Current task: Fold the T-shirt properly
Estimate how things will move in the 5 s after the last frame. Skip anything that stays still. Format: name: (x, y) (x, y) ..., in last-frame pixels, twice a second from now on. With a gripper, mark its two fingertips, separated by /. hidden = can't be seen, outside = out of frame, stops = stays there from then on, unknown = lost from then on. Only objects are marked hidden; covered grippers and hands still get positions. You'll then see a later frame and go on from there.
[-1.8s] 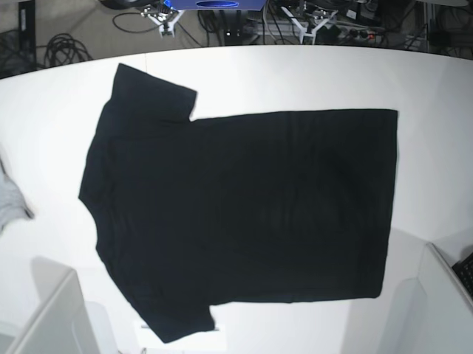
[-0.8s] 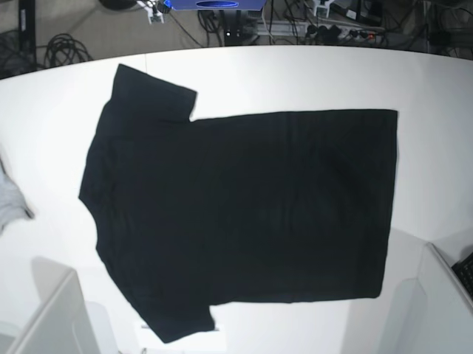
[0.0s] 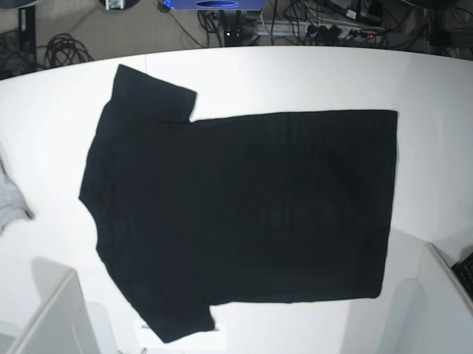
robot's left gripper: outside (375, 42)/(375, 42) (393, 91)/(393, 91) (394, 116)/(371, 118) (412, 120)/(392, 127) (408, 116)/(388, 122) (402, 116)/(385, 125) (384, 130)/(379, 133) (387, 118)/(387, 118) (387, 113)/(386, 113) (381, 146)/(381, 146)
robot's right gripper: outside (97, 61)/(97, 61) (113, 120)/(108, 118) (110, 127)/(94, 113) (108, 120)/(93, 107) (132, 110)/(121, 103) (127, 104)/(127, 103) (127, 103)/(127, 103) (128, 91)/(128, 91) (129, 90)/(128, 90) (116, 131)/(116, 131)

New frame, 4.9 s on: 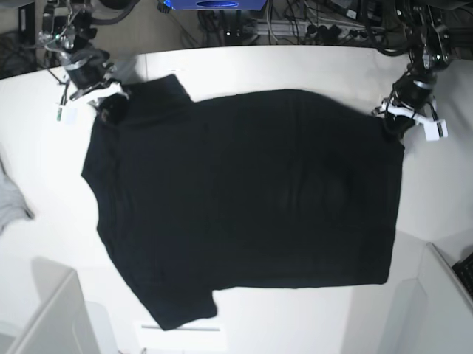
black T-shirt: (238, 196) (240, 208) (242, 221) (243, 222) (244, 224) (243, 224) (242, 224) (242, 224) (242, 224) (243, 223) (243, 211)
robot's left gripper: (387, 142)/(386, 142) (405, 161)/(405, 162) (410, 176)/(409, 176) (397, 189)/(397, 190) (395, 194)/(395, 195) (411, 208)/(392, 228) (432, 162)/(415, 184) (419, 151)/(406, 176) (402, 165)/(390, 183) (393, 166)/(392, 167) (395, 151)/(394, 152)
robot's right gripper: (112, 125)/(112, 125) (123, 166)/(123, 166) (121, 197)/(121, 197) (133, 214)/(133, 214) (137, 215)/(137, 215) (95, 223)/(83, 208) (78, 165)/(70, 148) (95, 157)/(88, 139) (100, 173)/(94, 155) (98, 163)/(97, 162) (94, 145)/(93, 144)

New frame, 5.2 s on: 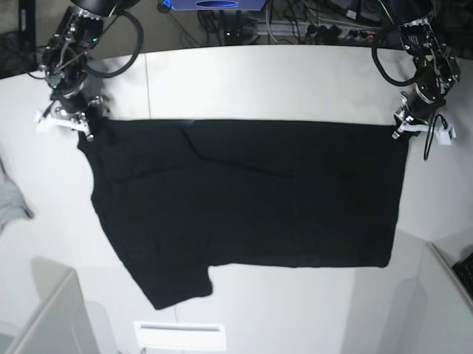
black T-shirt: (242, 198) (241, 164) (242, 151) (242, 148) stops
robot's left gripper: (399, 141)/(398, 142) (399, 105)/(398, 106) (400, 89)/(399, 90) (400, 85)/(399, 86) (419, 77)/(400, 90) (455, 163)/(431, 176) (435, 192)/(409, 204) (434, 174)/(409, 185) (435, 171)/(410, 182) (438, 195)/(414, 210) (417, 213)/(391, 224)
robot's right gripper: (87, 134)/(86, 133) (79, 105)/(79, 104) (82, 94)/(81, 93) (82, 89)/(81, 88) (67, 98)/(60, 81) (66, 171)/(56, 156) (95, 230)/(81, 220) (117, 237)/(101, 230) (135, 237)/(118, 232) (127, 232)/(126, 232) (127, 232)/(126, 232)

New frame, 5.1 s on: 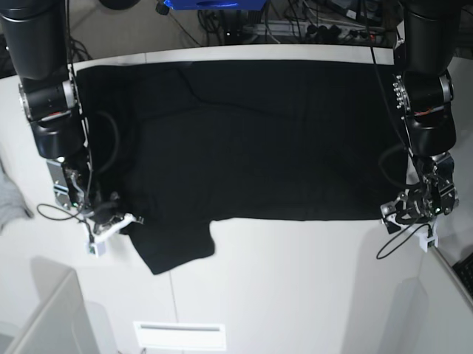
black T-shirt: (242, 147) (242, 147) (242, 146) (239, 145) (240, 142) (240, 139) (239, 133) (239, 122) (241, 113) (243, 108) (245, 106)
robot's left gripper: (412, 213)/(386, 224) (399, 214)/(387, 219) (394, 214)/(393, 214) (392, 218)/(391, 218) (387, 220)/(386, 220) (400, 207)/(399, 207) (410, 196)/(410, 196) (412, 181)/(411, 181) (419, 171)/(418, 171) (419, 158)/(418, 158) (421, 143)/(420, 143)
robot's right gripper: (127, 232)/(126, 232) (127, 232)/(126, 232) (126, 231)/(125, 231) (118, 229)/(118, 228) (113, 231)/(113, 231) (105, 220)/(104, 219) (92, 208)/(91, 208) (85, 190)/(85, 190) (85, 162)/(84, 162) (97, 136)/(96, 135) (102, 119)/(102, 119)

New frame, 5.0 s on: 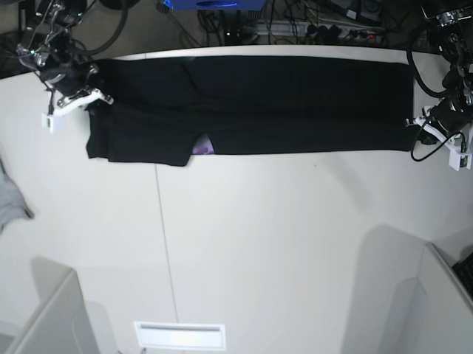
black T-shirt: (245, 106) (245, 106) (245, 110) (243, 131) (241, 148) (241, 148) (242, 147) (248, 145) (243, 145) (239, 145) (234, 145)
robot's left gripper: (421, 143)/(420, 143) (441, 148)/(412, 151) (390, 114)/(390, 114) (381, 157)/(381, 157) (422, 170)/(422, 170) (421, 153)/(393, 168) (396, 168)/(384, 175) (397, 161)/(395, 162) (394, 153)/(391, 153) (336, 151)/(334, 151) (312, 156)/(310, 156)
robot's right gripper: (102, 119)/(102, 119) (87, 138)/(79, 135) (94, 131)/(94, 131) (88, 168)/(88, 168) (94, 162)/(94, 162) (107, 145)/(107, 145) stops

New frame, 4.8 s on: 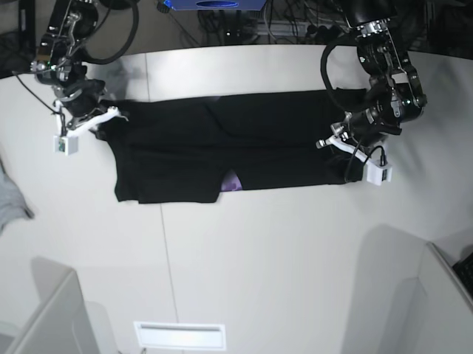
black T-shirt: (236, 145) (230, 145) (225, 145) stops
robot's left gripper: (326, 161)/(323, 161) (300, 161)/(297, 162) (273, 165)/(271, 165) (272, 168)/(270, 169) (276, 167)/(265, 171) (234, 166)/(210, 169) (362, 163)/(362, 163) (413, 109)/(413, 109) (409, 119)/(409, 119) (392, 123)/(392, 123) (372, 138)/(371, 138)
robot's right gripper: (106, 144)/(106, 144) (106, 145)/(106, 145) (105, 147)/(105, 147) (105, 147)/(105, 147) (105, 147)/(105, 147) (105, 147)/(105, 147) (106, 178)/(86, 172) (120, 179)/(96, 172) (134, 175)/(116, 165) (144, 166)/(124, 158) (142, 157)/(138, 155)

